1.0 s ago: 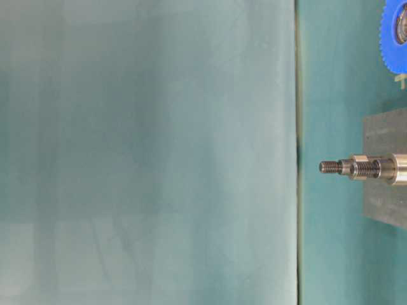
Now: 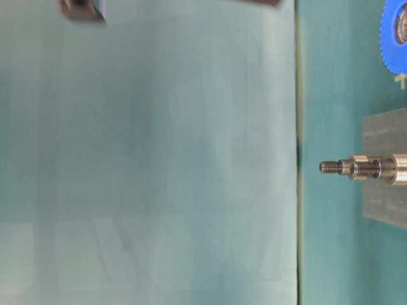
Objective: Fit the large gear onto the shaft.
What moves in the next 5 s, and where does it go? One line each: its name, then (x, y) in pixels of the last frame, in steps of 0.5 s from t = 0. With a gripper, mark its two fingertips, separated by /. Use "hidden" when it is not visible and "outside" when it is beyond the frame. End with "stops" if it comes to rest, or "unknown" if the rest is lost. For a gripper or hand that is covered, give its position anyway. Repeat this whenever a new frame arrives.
large blue gear: (406, 30) (406, 30) (406, 30) (406, 30) (406, 30) (373, 54) (295, 153) (319, 165) (322, 166) (340, 168) (340, 168)
black robot gripper: outside (364, 15)/(335, 29) (401, 27)/(370, 41) (406, 21)/(383, 34) (406, 22)/(397, 32) (363, 50)/(353, 55) (286, 150)/(280, 152) (312, 163)/(304, 163) (316, 165)/(308, 165) (310, 161)/(305, 161) (310, 160)/(305, 161)

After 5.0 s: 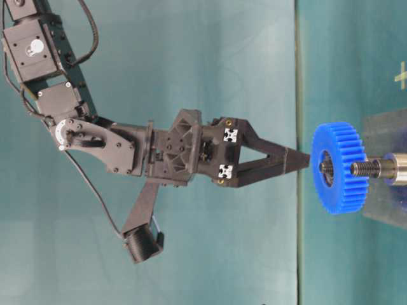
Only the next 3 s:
black robot gripper: (310, 160)/(305, 161) (321, 150)/(316, 152) (322, 160)/(317, 161) (321, 175)/(317, 174) (327, 182)/(322, 179) (284, 143)/(278, 143) (240, 103)/(234, 107)

